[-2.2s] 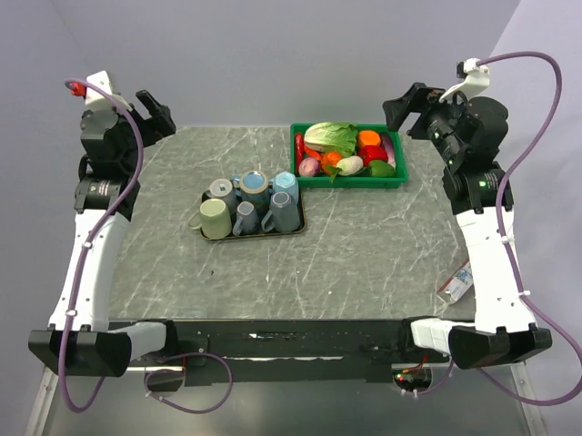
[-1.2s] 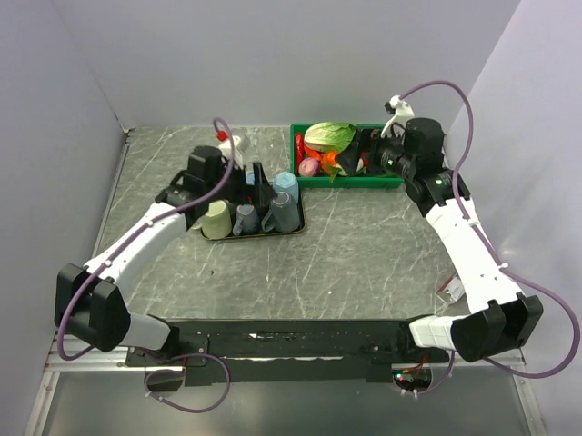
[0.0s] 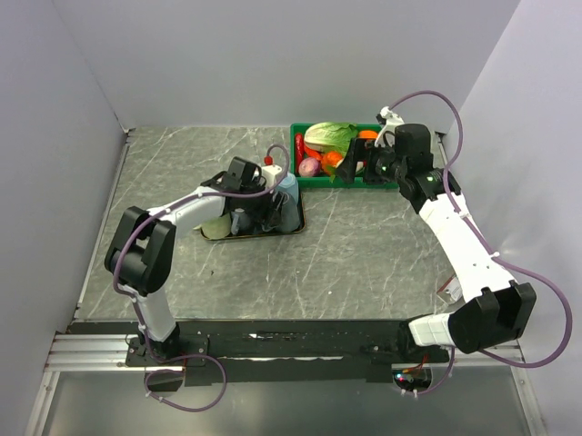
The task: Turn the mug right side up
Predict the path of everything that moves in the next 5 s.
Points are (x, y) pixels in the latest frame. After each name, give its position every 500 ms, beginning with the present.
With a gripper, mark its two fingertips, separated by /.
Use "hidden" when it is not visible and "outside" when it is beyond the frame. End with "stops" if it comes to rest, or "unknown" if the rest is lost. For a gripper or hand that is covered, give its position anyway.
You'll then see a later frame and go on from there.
large grey-blue mug: (284, 213) (287, 213) (286, 213) (287, 179) (292, 125) (299, 112) (297, 115) (293, 115) (328, 134) (394, 168) (393, 198)
robot's left gripper: (267, 214)/(282, 224) (274, 219)/(278, 222) (273, 219)/(277, 222) (275, 203)/(279, 205) (284, 140)/(287, 140) (295, 133)/(297, 132) (293, 135)/(295, 134) (291, 136)/(293, 135) (281, 150)/(299, 147) (256, 163)/(283, 161) (255, 177)/(284, 177)
robot's right gripper: (336, 171)/(362, 171) (336, 176)/(363, 176) (339, 180)/(366, 182) (337, 182)/(361, 184) (316, 173)/(332, 172) (297, 152)/(302, 151) (300, 143)/(301, 142) (294, 140)/(294, 140) (304, 153)/(306, 154) (391, 184)/(395, 186) (396, 215)/(400, 216)

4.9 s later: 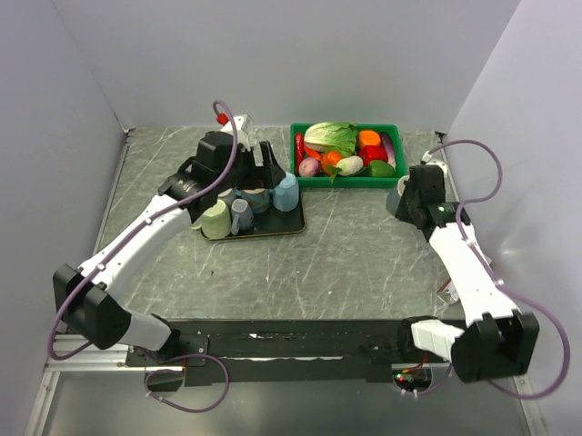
large grey-blue mug: (403, 197) (367, 200) (340, 195) (328, 195) stops
small grey patterned mug: (242, 215) (242, 215) (242, 215) (242, 215) (242, 215) (242, 215) (242, 215) (243, 215) (248, 207) (262, 177) (277, 134)
robot's left gripper: (255, 174)/(284, 173) (253, 177)/(282, 177) (249, 181)/(278, 181) (243, 189)/(272, 189) (232, 207)/(262, 208) (231, 220)/(256, 222) (233, 221)/(254, 222) (239, 221)/(243, 222) (241, 223)/(242, 223) (254, 179)/(256, 179) (271, 146)/(272, 146)
robot's right gripper: (402, 211)/(406, 212) (359, 215)/(362, 215) (340, 206)/(344, 206) (325, 205)/(338, 205) (318, 198)/(345, 198) (324, 189)/(351, 191) (331, 186)/(357, 190) (334, 186)/(356, 189) (332, 187)/(354, 190) (309, 187)/(329, 187) (281, 169)/(288, 170)

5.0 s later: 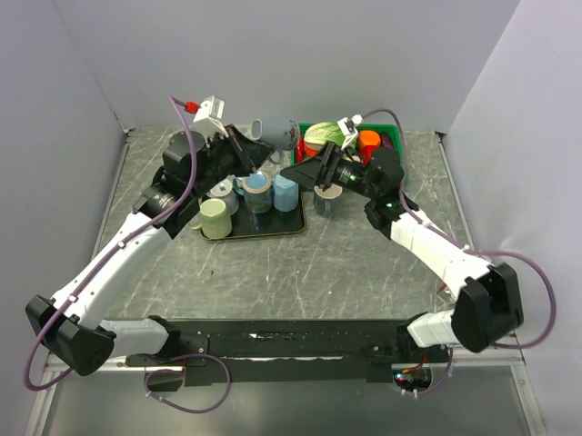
small grey patterned mug: (276, 134) (284, 125) (285, 124) (316, 134) (368, 152) (367, 194) (360, 203) (356, 201) stops
robot's left gripper: (270, 148)/(271, 148) (279, 139)/(279, 139) (281, 142)/(282, 142) (269, 144)/(289, 141) (233, 164)/(263, 161) (224, 180)/(256, 175) (217, 180)/(249, 174) (212, 181)/(243, 174) (208, 182)/(239, 174) (173, 201)/(205, 196) (190, 211)/(218, 217)
robot's right gripper: (282, 170)/(290, 170) (280, 157)/(280, 158) (282, 147)/(281, 148) (284, 149)/(285, 150) (362, 170)/(365, 171) (367, 208)/(370, 208) (360, 215)/(363, 216) (354, 218)/(356, 218) (345, 217)/(363, 219) (350, 204)/(376, 208) (356, 181)/(383, 185)

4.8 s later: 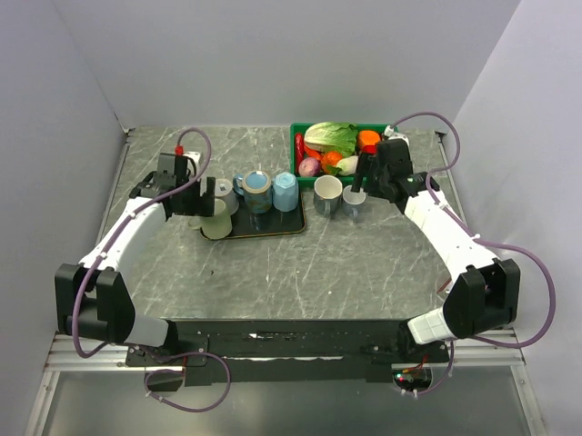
light green mug: (214, 219) (214, 219) (214, 219) (217, 222) (230, 236) (231, 231) (232, 226) (234, 224) (236, 224) (238, 217) (238, 216)
robot's left gripper: (182, 209)/(212, 211) (191, 214)/(217, 220) (192, 205)/(215, 211) (200, 209)/(220, 214) (212, 227)/(234, 230) (212, 215)/(232, 215) (217, 210)/(235, 208) (219, 213)/(241, 209) (219, 220)/(241, 215) (219, 224)/(240, 219) (217, 227)/(241, 224)
robot's right gripper: (356, 185)/(382, 190) (358, 181)/(385, 186) (358, 184)/(384, 189) (357, 185)/(383, 190) (356, 188)/(381, 193) (356, 190)/(380, 195) (341, 189)/(365, 190) (314, 192)/(336, 189) (313, 193)/(335, 190) (310, 196)/(332, 192) (310, 198)/(332, 194)

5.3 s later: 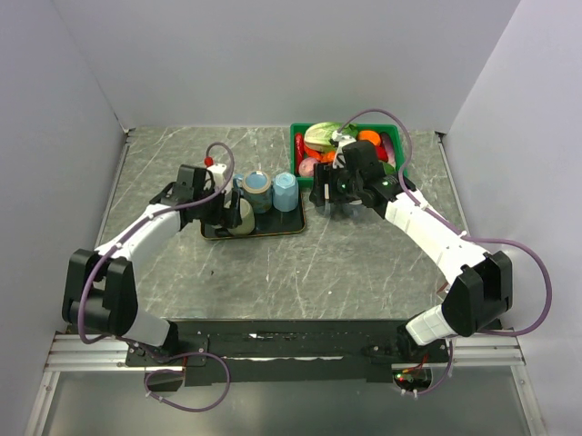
light green mug: (237, 216) (237, 216) (239, 216) (240, 215) (239, 214) (244, 210) (257, 175) (266, 125) (269, 113) (271, 113) (300, 115)
robot's left gripper: (215, 216)/(241, 222) (217, 209)/(240, 217) (219, 213)/(243, 223) (224, 219)/(239, 225) (226, 225)/(229, 226) (226, 228)/(228, 229) (250, 199)/(252, 199) (264, 143)/(265, 143) (269, 138)/(270, 138) (270, 139)/(271, 138) (261, 152)/(276, 151)
robot's right gripper: (310, 198)/(332, 195) (312, 201)/(334, 197) (313, 202)/(335, 197) (313, 201)/(335, 197) (314, 201)/(336, 196) (315, 200)/(337, 196) (306, 194)/(332, 191) (281, 172)/(298, 166) (273, 148)/(286, 143) (274, 142)/(274, 142) (291, 145)/(294, 145)

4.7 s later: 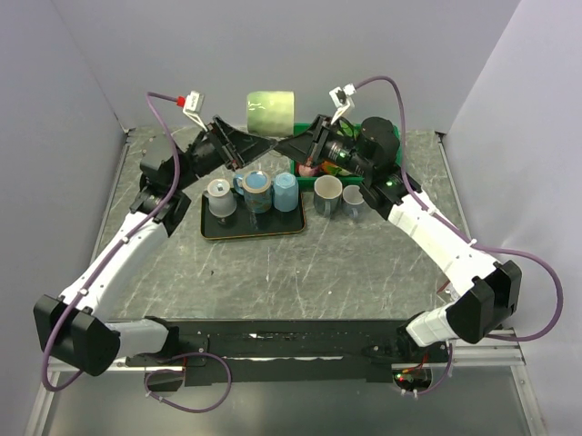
light green mug: (270, 115) (331, 128) (384, 167) (383, 180) (382, 194) (380, 200) stops
robot's left gripper: (268, 143)/(276, 140) (243, 159)/(265, 157) (219, 157)/(248, 153) (216, 163)/(246, 158) (217, 165)/(247, 161) (212, 177)/(242, 171) (204, 184)/(234, 176) (177, 194)/(204, 177) (192, 193)/(208, 169) (200, 196)/(208, 179) (208, 195)/(212, 188)
robot's right gripper: (275, 144)/(276, 144) (350, 144)/(353, 145) (388, 197)/(392, 197) (389, 209)/(392, 209) (388, 209)/(392, 209) (383, 215)/(386, 215) (370, 208)/(392, 209) (374, 187)/(403, 193) (378, 181)/(409, 188) (384, 189)/(414, 196) (386, 187)/(416, 195)

